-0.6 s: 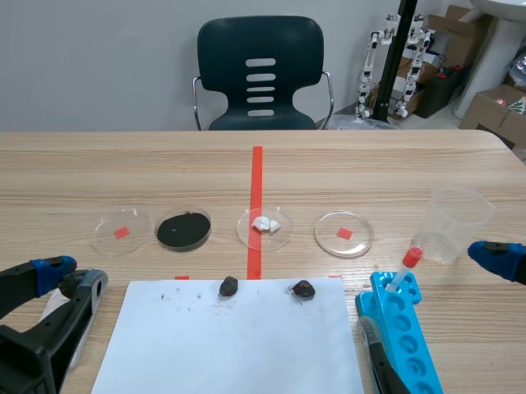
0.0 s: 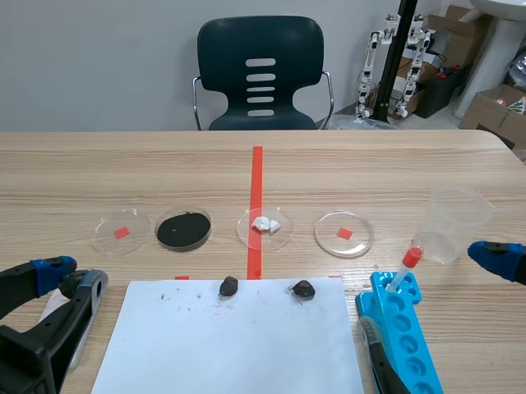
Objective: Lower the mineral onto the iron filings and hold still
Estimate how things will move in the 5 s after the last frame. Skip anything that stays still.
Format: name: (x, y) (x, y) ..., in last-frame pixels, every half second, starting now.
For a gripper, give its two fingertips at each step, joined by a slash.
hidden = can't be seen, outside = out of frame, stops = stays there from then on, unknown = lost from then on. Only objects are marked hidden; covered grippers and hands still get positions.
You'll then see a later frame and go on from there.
dark mineral chunk: (75, 284) (86, 276) (98, 269) hidden hidden hidden hidden hidden hidden hidden hidden
robot's left gripper: (74, 273)/(91, 281) (74, 273)/(91, 281) (83, 289)/(97, 293) (126, 200)/(138, 201) (157, 210)/(167, 210) (180, 200)/(189, 199) (175, 215)/(184, 214) (184, 220)/(193, 219) (184, 219)/(193, 219) (184, 219)/(193, 219) (171, 191)/(180, 191)

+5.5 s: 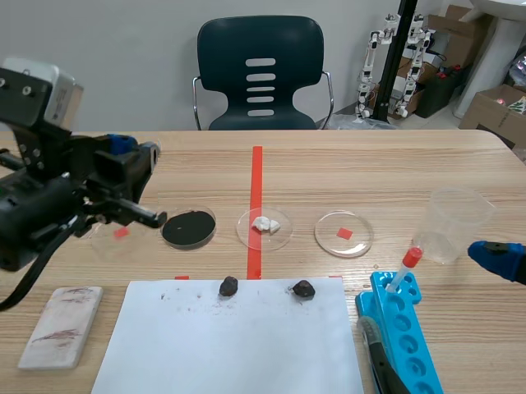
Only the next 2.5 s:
dark mineral chunk: (136, 158) (116, 264) (111, 312) stops
robot's left gripper: (135, 148)/(147, 152) (116, 255)/(130, 265) (112, 301)/(126, 312) stops

